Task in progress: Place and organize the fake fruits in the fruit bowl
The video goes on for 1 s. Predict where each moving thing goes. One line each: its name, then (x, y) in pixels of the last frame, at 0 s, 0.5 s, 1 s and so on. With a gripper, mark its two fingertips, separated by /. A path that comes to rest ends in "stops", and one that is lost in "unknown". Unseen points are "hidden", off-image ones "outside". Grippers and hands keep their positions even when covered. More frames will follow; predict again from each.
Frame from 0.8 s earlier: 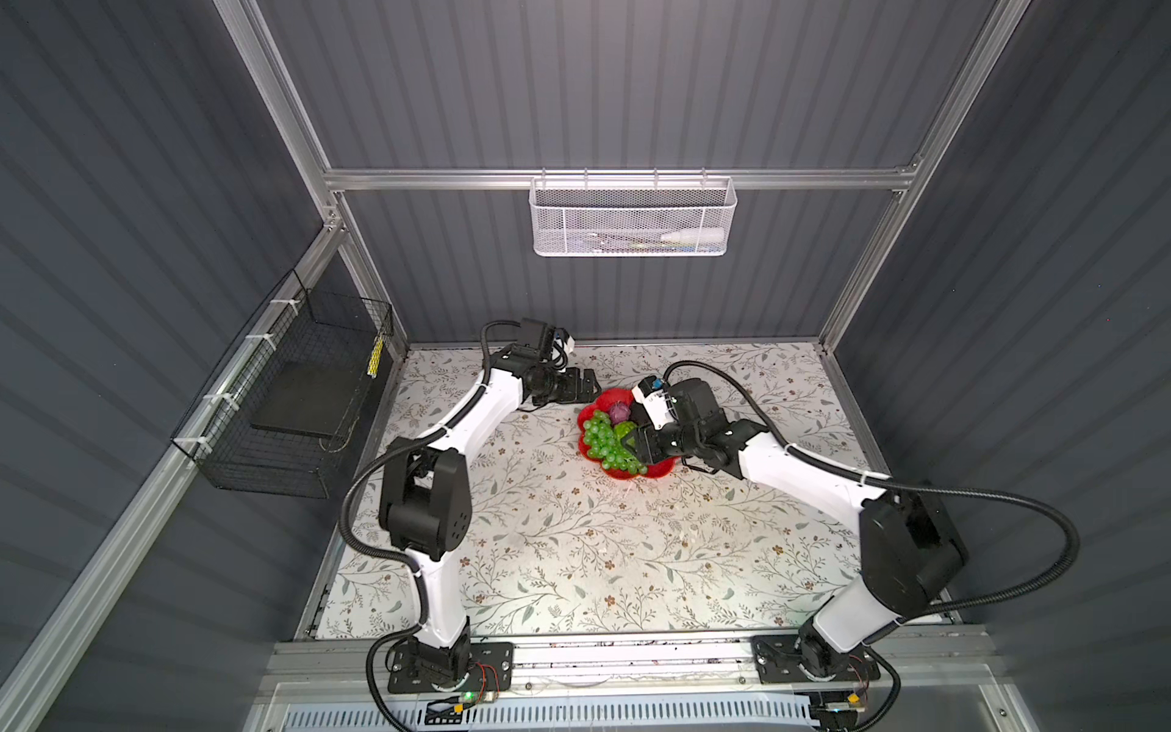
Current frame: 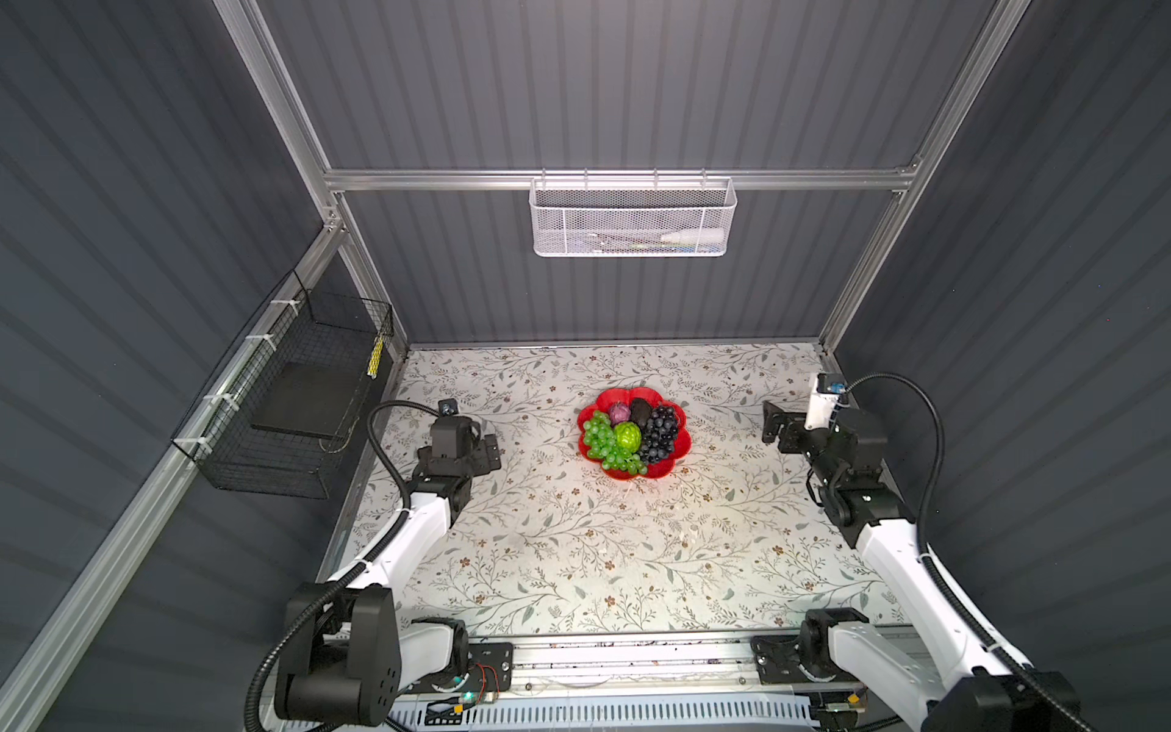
robot's right gripper: (766, 404)/(815, 405) (767, 443)/(812, 449) (759, 433)/(802, 436)

